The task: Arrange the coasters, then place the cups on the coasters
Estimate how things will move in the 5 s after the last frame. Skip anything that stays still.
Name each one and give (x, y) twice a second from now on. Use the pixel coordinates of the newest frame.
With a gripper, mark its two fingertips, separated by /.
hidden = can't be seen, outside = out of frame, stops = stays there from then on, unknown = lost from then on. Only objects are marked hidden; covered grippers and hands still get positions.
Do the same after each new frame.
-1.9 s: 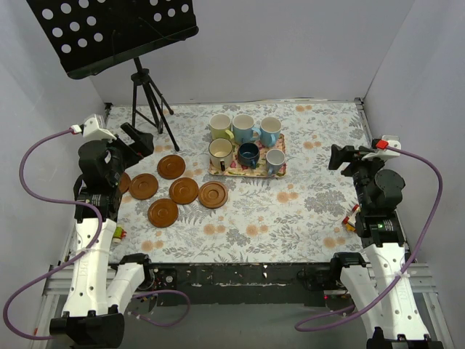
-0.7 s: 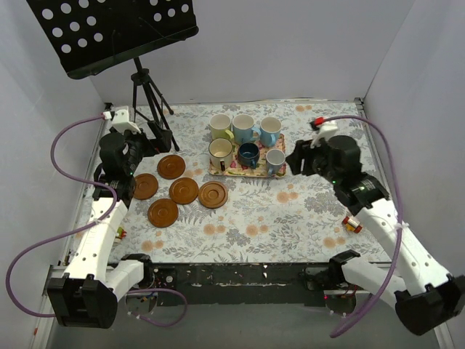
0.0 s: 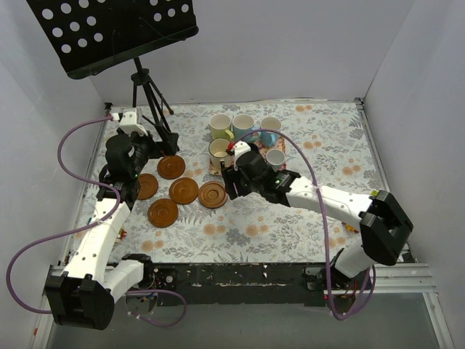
brown wooden coaster: (213, 194) (213, 194) (213, 194) (213, 194) (213, 194) (214, 196) (220, 198) (228, 201) (230, 202) (232, 202) (233, 201)
robot's left gripper: (152, 135)/(177, 133) (154, 135)/(180, 134) (155, 134)/(180, 134) (157, 134)/(182, 134) (158, 134)/(183, 134) (158, 134)/(183, 134) (158, 134)/(183, 135) (159, 135)/(184, 136) (155, 148)/(179, 143) (163, 183)/(183, 173) (171, 208)/(188, 199)
robot's right gripper: (227, 188)/(241, 181) (219, 189)/(234, 181) (212, 189)/(227, 181) (217, 191)/(231, 184) (218, 191)/(228, 186) (218, 191)/(226, 187) (226, 194)/(233, 190) (234, 197)/(241, 193) (236, 198)/(243, 195) (240, 196)/(247, 192) (234, 193)/(247, 186)

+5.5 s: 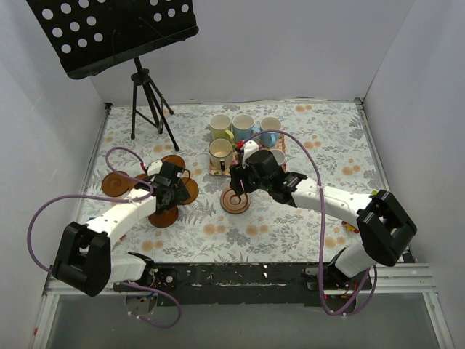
robot's left gripper: (165, 207)/(183, 198) (164, 211)/(180, 202) (165, 209)/(178, 202) (165, 215)/(175, 205) (164, 220)/(173, 209) (162, 221)/(173, 211) (158, 205)/(180, 192) (155, 151)/(181, 144) (138, 145)/(163, 137) (142, 146)/(167, 139) (143, 146)/(168, 139)
robot's right gripper: (230, 185)/(244, 178) (234, 185)/(248, 178) (235, 186)/(249, 178) (236, 184)/(250, 177) (237, 186)/(251, 179) (238, 188)/(252, 181) (242, 191)/(257, 183) (254, 191)/(268, 185) (238, 198)/(251, 192) stops

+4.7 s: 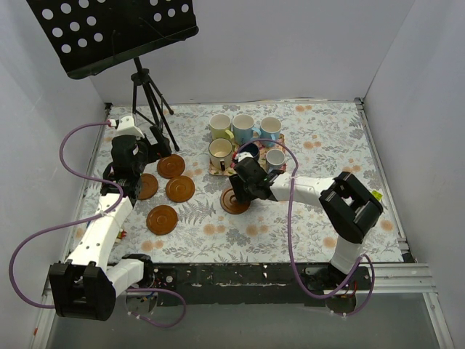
brown wooden coaster: (235, 200) (233, 201) (227, 207) (217, 217) (206, 221) (197, 222) (194, 222) stops
robot's right gripper: (238, 198)/(251, 193) (238, 196)/(246, 193) (234, 200)/(242, 197) (223, 213)/(230, 209) (207, 216)/(214, 211) (201, 216)/(208, 211) (199, 216)/(206, 211) stops

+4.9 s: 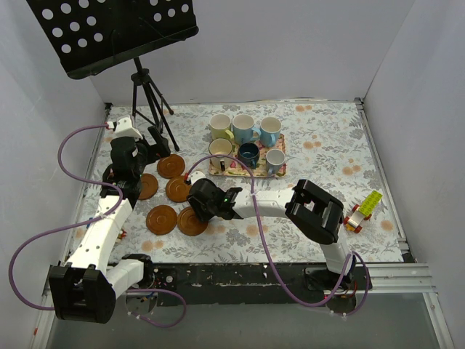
brown wooden coaster: (180, 189) (180, 189) (180, 189) (180, 189) (180, 189) (182, 189) (186, 189) (196, 187) (216, 192) (227, 199) (228, 201)
robot's left gripper: (142, 147)/(166, 139) (143, 147)/(167, 139) (148, 169)/(172, 161) (162, 185)/(181, 182) (163, 189)/(177, 187) (166, 190)/(177, 188) (171, 189)/(179, 188) (183, 185)/(191, 184) (202, 188)/(205, 188) (216, 195)/(218, 195) (210, 188)/(222, 189)
robot's right gripper: (198, 214)/(204, 209) (197, 214)/(205, 209) (195, 209)/(206, 201) (209, 199)/(221, 190) (211, 199)/(223, 191) (210, 200)/(223, 192) (211, 200)/(223, 192) (218, 196)/(231, 189) (228, 194)/(242, 188) (235, 194)/(249, 189) (236, 203)/(250, 198)

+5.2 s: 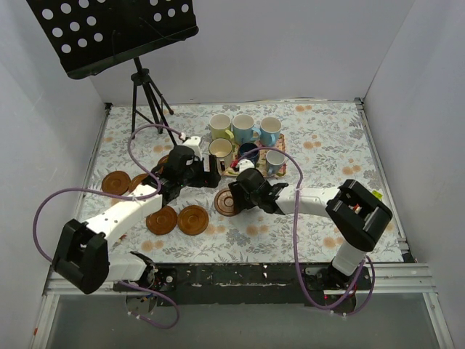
brown wooden coaster: (229, 202) (228, 202) (229, 203) (228, 207) (227, 213) (225, 216) stops
robot's left gripper: (198, 175)/(220, 177) (176, 166)/(201, 165) (172, 167)/(198, 165) (166, 164)/(192, 161) stops
robot's right gripper: (235, 203)/(248, 197) (231, 199)/(243, 193) (233, 197)/(240, 194) (237, 201)/(244, 197) (231, 209)/(238, 205) (230, 210)/(238, 207) stops

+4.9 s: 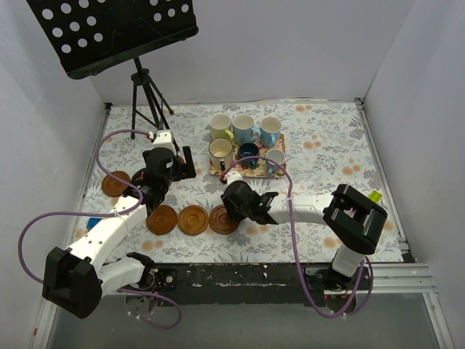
brown wooden coaster: (171, 167) (171, 167) (171, 167) (171, 167) (171, 167) (171, 167) (176, 166) (186, 174) (194, 185) (200, 188) (205, 189)
robot's left gripper: (166, 166)/(192, 163) (166, 166)/(192, 163) (162, 165)/(188, 162) (149, 168)/(170, 162) (151, 164)/(169, 161) (155, 168)/(169, 165) (161, 166)/(169, 165) (173, 170)/(181, 169) (179, 185)/(188, 184) (187, 187)/(195, 187) (194, 188)/(202, 188)
robot's right gripper: (229, 214)/(236, 209) (228, 214)/(236, 209) (225, 206)/(238, 199) (245, 191)/(256, 185) (251, 195)/(261, 190) (250, 199)/(258, 195) (247, 198)/(256, 194) (247, 198)/(255, 194) (247, 199)/(255, 195) (241, 201)/(250, 197) (230, 200)/(242, 195)

